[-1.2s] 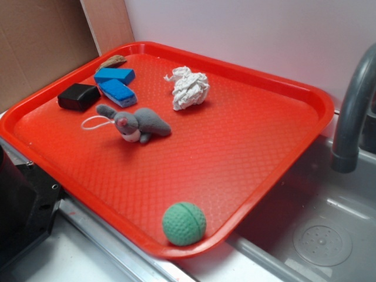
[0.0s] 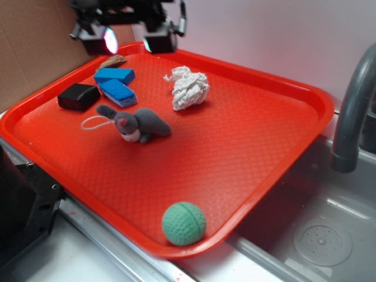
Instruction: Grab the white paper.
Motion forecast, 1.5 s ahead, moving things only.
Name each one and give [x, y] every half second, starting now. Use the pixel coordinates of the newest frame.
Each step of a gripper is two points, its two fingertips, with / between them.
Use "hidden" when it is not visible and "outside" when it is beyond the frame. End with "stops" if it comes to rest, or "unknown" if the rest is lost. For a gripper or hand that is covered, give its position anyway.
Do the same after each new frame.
crumpled white paper: [189, 89] [193, 90] [181, 95] [159, 81]
robot's right gripper: [113, 56]/[160, 54] [154, 83]/[197, 82] [168, 97]/[193, 98] [152, 79]/[163, 81]

